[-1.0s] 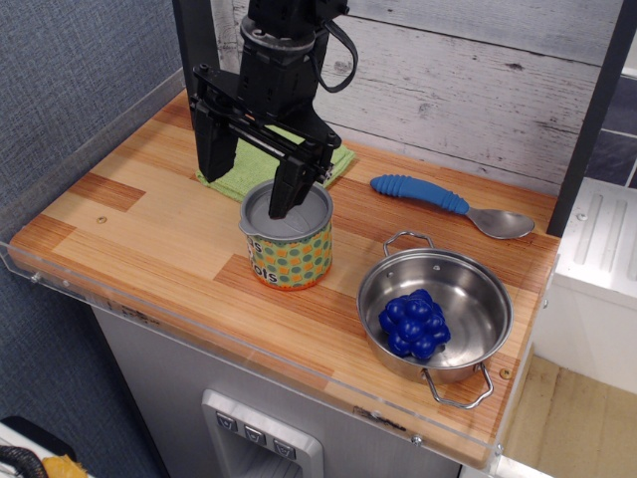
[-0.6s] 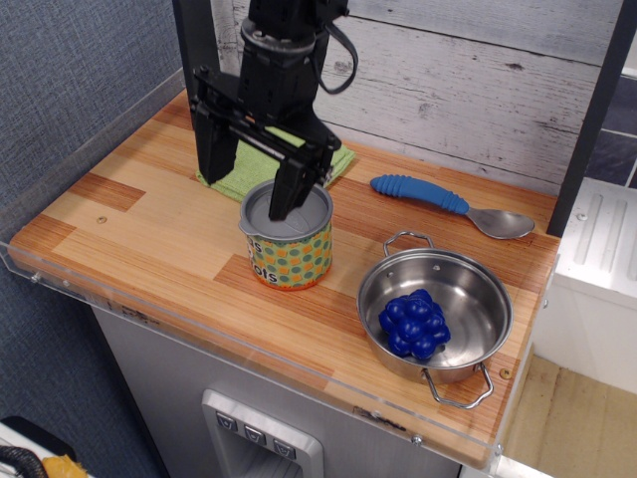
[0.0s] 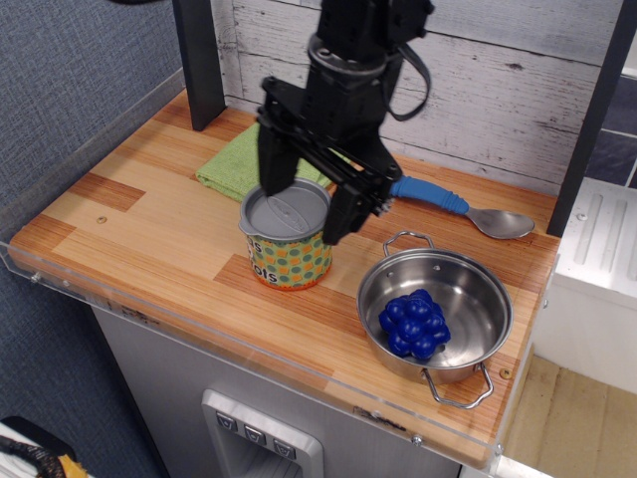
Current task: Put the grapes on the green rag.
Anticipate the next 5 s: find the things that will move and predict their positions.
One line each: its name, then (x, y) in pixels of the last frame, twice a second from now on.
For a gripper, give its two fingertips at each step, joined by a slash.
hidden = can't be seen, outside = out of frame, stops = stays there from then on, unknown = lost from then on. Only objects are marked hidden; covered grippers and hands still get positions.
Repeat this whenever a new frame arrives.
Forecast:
blue toy grapes: (414, 324) (414, 324) (414, 324) (414, 324) (415, 323) (414, 323) (406, 307) (375, 246) (320, 175) (283, 157) (247, 140)
black robot gripper: (275, 190)/(334, 240) (362, 239)/(401, 303) (408, 271)/(436, 336) (410, 283)/(441, 347) (406, 292)/(436, 348) (402, 301)/(429, 343) (396, 284)/(424, 326) (362, 224)/(396, 261) (303, 155)/(341, 186) (265, 143)/(303, 166) (227, 130)/(265, 146)

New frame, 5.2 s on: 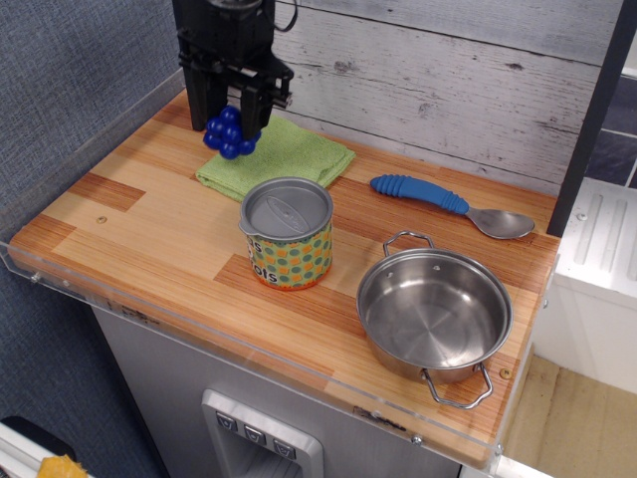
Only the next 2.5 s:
blue toy grapes: (232, 132) (234, 146) (237, 150) stops
black robot gripper: (212, 125)/(250, 138) (214, 136)/(252, 150) (214, 141)/(258, 157) (202, 121)/(258, 138) (181, 101)/(242, 120) (138, 95)/(206, 116)

